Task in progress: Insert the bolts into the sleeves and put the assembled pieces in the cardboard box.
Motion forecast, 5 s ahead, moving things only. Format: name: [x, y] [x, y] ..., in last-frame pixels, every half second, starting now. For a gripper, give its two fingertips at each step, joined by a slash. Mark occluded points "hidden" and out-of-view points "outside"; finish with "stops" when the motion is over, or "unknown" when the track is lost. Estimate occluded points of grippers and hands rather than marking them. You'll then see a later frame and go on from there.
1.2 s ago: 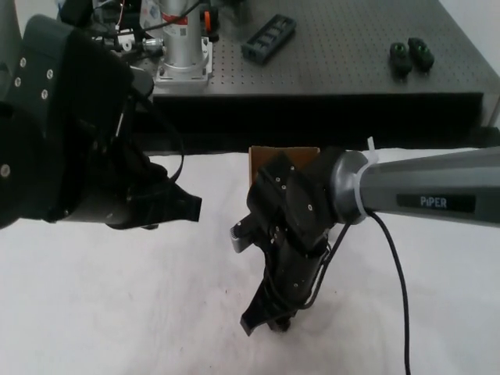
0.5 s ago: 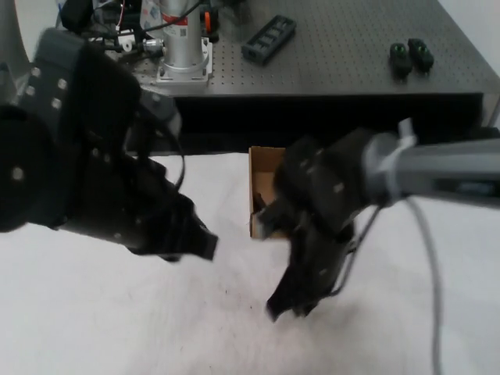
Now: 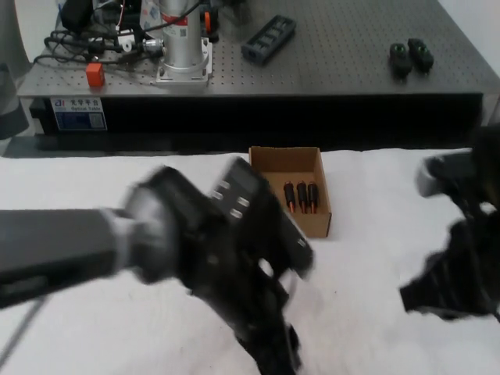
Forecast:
copper bolt: hidden hidden hidden [304, 270] [314, 193] [316, 181] [316, 191] [328, 198] [340, 204] [343, 207] [307, 198]
black sleeve: [448, 312] [446, 348] [446, 348] [444, 365] [361, 338] [330, 300] [316, 262] [330, 239] [343, 216] [346, 196] [307, 189]
left gripper: [292, 352]/[281, 330] [325, 373]/[312, 360] outside [310, 266]/[301, 260] [322, 180]/[316, 173] [325, 164]/[320, 157] [326, 173]/[320, 165] [332, 181]/[328, 173] [339, 189]/[335, 182] [344, 196]/[341, 188] outside
right gripper: [444, 316]/[456, 312] [442, 354]/[453, 345] [442, 354]/[453, 345] [439, 370]/[451, 362] [357, 344]/[363, 334] [325, 306]/[330, 295] [311, 267]/[316, 257] [325, 243]/[330, 234] [338, 220]/[343, 210] [342, 199]/[347, 191] [303, 191]/[312, 186]

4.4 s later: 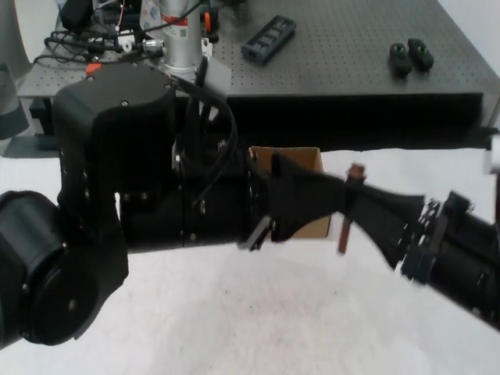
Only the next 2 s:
copper bolt: [350, 209] [314, 200] [284, 195] [278, 205] [278, 205]
black sleeve: [353, 197] [315, 190] [283, 188] [277, 198] [277, 198]
right gripper: [349, 201]/[354, 191] [311, 193]/[319, 187] [279, 189]/[289, 186] [288, 207]/[299, 202] [352, 234]/[362, 220]

